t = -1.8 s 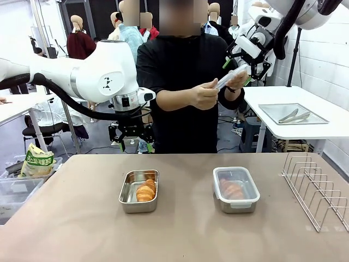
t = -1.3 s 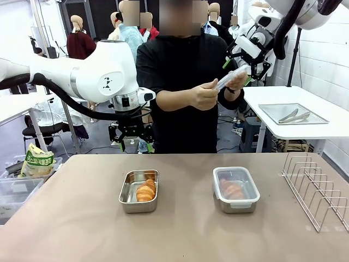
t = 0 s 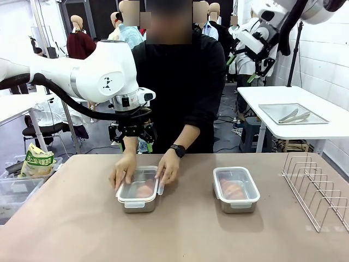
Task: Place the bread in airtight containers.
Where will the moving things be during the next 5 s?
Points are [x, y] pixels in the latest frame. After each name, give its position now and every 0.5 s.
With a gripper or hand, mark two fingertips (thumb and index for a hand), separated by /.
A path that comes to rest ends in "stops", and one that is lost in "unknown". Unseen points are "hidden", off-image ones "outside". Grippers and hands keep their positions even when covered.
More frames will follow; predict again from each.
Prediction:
clear plastic lid with white rim: [139, 185] [138, 184] [136, 183] [135, 183] [135, 183] [136, 184] [137, 184] [137, 183] [136, 173] [137, 165] [136, 183]
hand on the left: [128, 182]/[117, 189] [127, 180]/[115, 188] [125, 178]/[114, 187] [123, 177]/[115, 186] [123, 178]/[116, 186] [123, 176]/[118, 183] [124, 175]/[118, 183] [125, 174]/[117, 182] [124, 165]/[113, 172] [117, 161]/[110, 172] [119, 182]/[110, 190]
hand on the right: [156, 177]/[162, 184] [154, 177]/[160, 185] [151, 177]/[159, 186] [151, 177]/[158, 187] [151, 177]/[156, 189] [151, 180]/[158, 191] [152, 180]/[159, 192] [152, 179]/[159, 192] [151, 169]/[160, 179] [154, 158]/[162, 165] [153, 176]/[160, 185]
robot's right gripper: [229, 66]/[247, 82] [239, 67]/[258, 83] [238, 72]/[258, 88] [236, 74]/[257, 89] [235, 76]/[257, 92] stops

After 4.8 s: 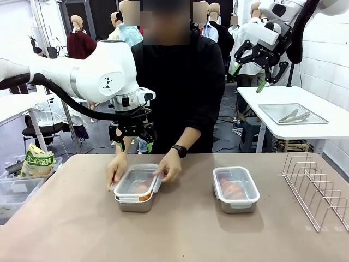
hand on the left: [116, 181]/[109, 190] [124, 183]/[112, 191] [125, 183]/[112, 192] [137, 177]/[114, 190] [143, 165]/[125, 178] [144, 155]/[130, 158] [159, 152]/[154, 156] [158, 153]/[154, 156] [156, 153]/[152, 158] stops
hand on the right: [155, 174]/[162, 181] [150, 180]/[156, 191] [151, 183]/[157, 190] [146, 185]/[151, 197] [138, 189]/[141, 200] [187, 160]/[189, 169] [230, 150]/[233, 156] [227, 152]/[230, 157] [221, 153]/[224, 158] stops

